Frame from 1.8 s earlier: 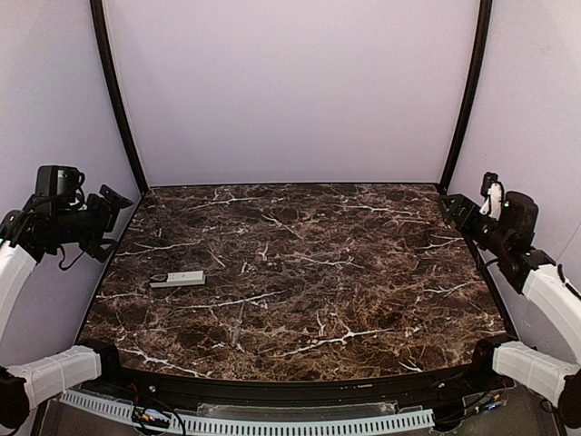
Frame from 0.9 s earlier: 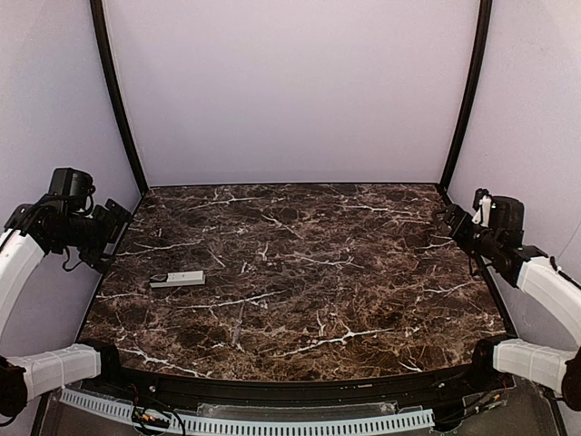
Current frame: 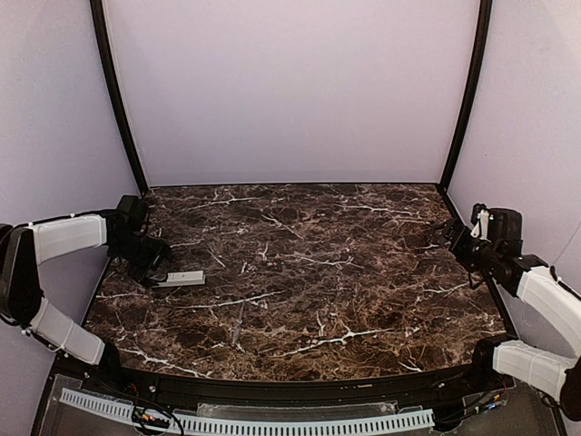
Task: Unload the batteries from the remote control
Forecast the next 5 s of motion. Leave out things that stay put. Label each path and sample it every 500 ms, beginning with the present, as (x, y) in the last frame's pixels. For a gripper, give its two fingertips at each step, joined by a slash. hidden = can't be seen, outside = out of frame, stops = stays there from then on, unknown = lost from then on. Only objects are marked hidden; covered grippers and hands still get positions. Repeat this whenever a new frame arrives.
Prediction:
white remote control: (177, 279) (177, 279) (181, 277) (187, 274) (201, 264) (233, 216) (248, 200) (253, 197) (256, 202) (255, 201) (251, 194)
robot's left gripper: (158, 283)/(171, 261) (171, 286)/(181, 268) (176, 284)/(183, 271) (183, 277)/(188, 269) (200, 264)/(205, 256) (230, 218)/(234, 210) (252, 197)/(253, 191) (253, 196)/(251, 192) (259, 204)/(256, 198) (259, 203)/(256, 198) (254, 197)/(251, 194)
robot's right gripper: (432, 230)/(453, 249) (429, 236)/(449, 256) (429, 239)/(449, 259) (430, 240)/(450, 260) (420, 237)/(437, 256) (407, 222)/(415, 238) (353, 221)/(359, 229) (294, 223)/(305, 223) (261, 228)/(281, 223) (254, 231)/(269, 228) (253, 229)/(258, 229)

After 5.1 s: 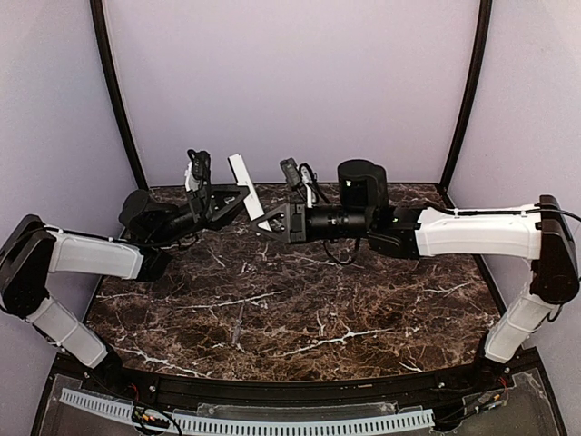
white remote control: (250, 193) (248, 212) (260, 234) (279, 254) (290, 256) (290, 252) (284, 258) (282, 259) (283, 258) (281, 252) (281, 243)
white battery cover: (254, 191) (252, 209) (264, 231) (282, 251) (292, 251) (291, 247) (285, 253) (283, 255) (284, 254) (282, 248) (281, 239)
robot's left gripper: (252, 194)/(249, 191) (240, 195)/(232, 191) (226, 205)/(226, 211) (236, 216)/(232, 229) (252, 224)/(247, 242) (253, 243)/(249, 268) (251, 239)/(248, 263) (255, 241)/(252, 266) (256, 250)/(254, 261) (253, 245)/(252, 257) (253, 240)/(253, 252)
robot's right gripper: (252, 227)/(257, 227) (250, 237)/(255, 234) (277, 259)/(282, 252) (301, 282)/(304, 272) (316, 278)/(317, 266) (316, 270)/(316, 258) (308, 275)/(308, 263) (308, 275)/(307, 263) (309, 274)/(309, 262) (308, 277)/(310, 256) (325, 269)/(334, 231)

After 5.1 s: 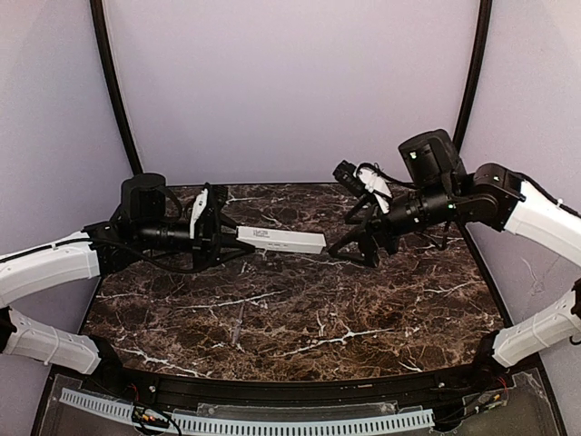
white remote control: (281, 241) (291, 209) (295, 209) (294, 206) (295, 209) (295, 211) (290, 212) (290, 218) (290, 223) stops
white battery cover: (281, 236) (291, 206) (295, 205) (294, 202) (295, 205) (295, 207) (290, 208) (290, 215) stops
robot's left gripper: (253, 235)/(253, 247) (263, 209)/(265, 221) (267, 208)/(268, 220) (267, 206)/(267, 218) (267, 207)/(267, 219) (266, 212)/(266, 225) (261, 210)/(261, 223) (262, 219)/(262, 232) stops
robot's right gripper: (330, 252)/(346, 220) (346, 200)/(369, 210) (319, 193)/(335, 217) (308, 194)/(315, 215) (307, 203)/(309, 211) (309, 209)/(311, 217) (313, 204)/(317, 224) (313, 203)/(323, 225) (312, 218)/(322, 231) (319, 221)/(325, 229) (327, 221)/(335, 236)

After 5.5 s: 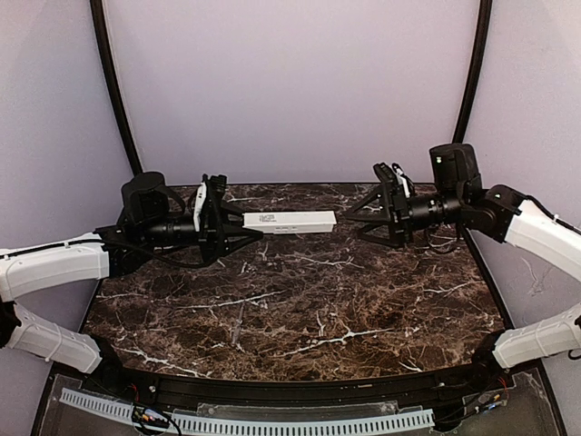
white remote control: (290, 222) (288, 217) (287, 216) (292, 223) (295, 231) (296, 233) (296, 233) (296, 232) (295, 236) (293, 240) (293, 241)
white battery cover: (290, 218) (288, 213) (287, 212) (292, 220) (296, 228) (296, 230) (296, 230) (297, 228) (296, 230) (293, 228) (295, 219)
robot's left gripper: (261, 221)/(261, 233) (260, 218)/(261, 230) (261, 216)/(263, 227) (263, 220)/(265, 231) (268, 231)/(269, 241) (269, 232)/(269, 243) (269, 232)/(269, 242) (269, 230)/(270, 241) (269, 233)/(270, 244) (271, 238)/(272, 248) (271, 238)/(272, 248)
robot's right gripper: (347, 215)/(358, 235) (357, 214)/(368, 233) (354, 215)/(365, 235) (347, 212)/(355, 230) (337, 218)/(344, 233) (330, 223)/(336, 236) (331, 225)/(336, 234) (333, 227)/(336, 232) (335, 229)/(335, 229) (332, 223)/(332, 224) (335, 211)/(335, 211)

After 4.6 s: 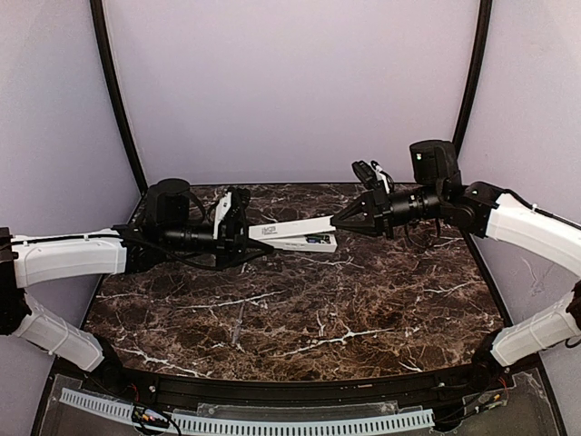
white battery cover: (292, 228) (296, 217) (314, 195) (349, 185) (383, 221) (391, 243) hidden (381, 280) stops
robot's right gripper: (332, 223)/(332, 224) (336, 208)/(336, 208) (343, 194)/(344, 194) (380, 183)/(381, 183) (400, 221)/(400, 221) (393, 248)/(393, 247) (381, 270)/(381, 270) (365, 279)/(370, 275) (359, 275)/(367, 270) (351, 267)/(374, 257) (353, 240)/(370, 242)

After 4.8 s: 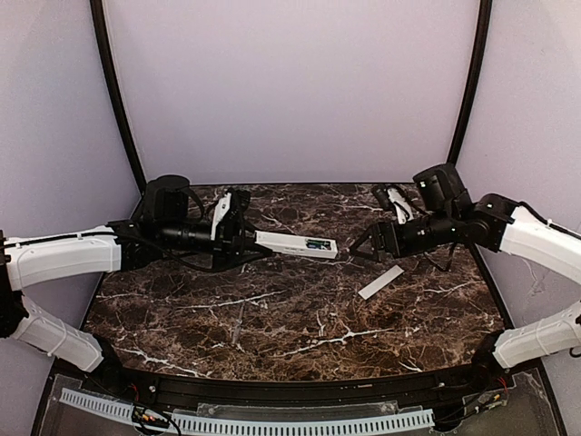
white remote control: (294, 244) (289, 241) (290, 238) (290, 237) (290, 236) (291, 238) (303, 235) (309, 233) (305, 237) (300, 235) (298, 231)
robot's left gripper: (271, 240)/(271, 252) (265, 237)/(265, 250) (265, 234)/(265, 247) (264, 233)/(264, 246) (264, 234)/(264, 248) (264, 224)/(263, 258) (261, 211)/(261, 249) (276, 218)/(272, 227) (280, 222)/(275, 226) (284, 229)/(279, 233) (284, 230)/(281, 234)
robot's right gripper: (351, 251)/(376, 247) (342, 238)/(348, 247) (325, 233)/(327, 244) (316, 239)/(317, 247) (314, 240)/(314, 244) (314, 243)/(314, 247) (326, 241)/(326, 243) (338, 237)/(337, 238) (330, 239)/(329, 240) (325, 239)/(325, 239) (323, 235)/(322, 235)

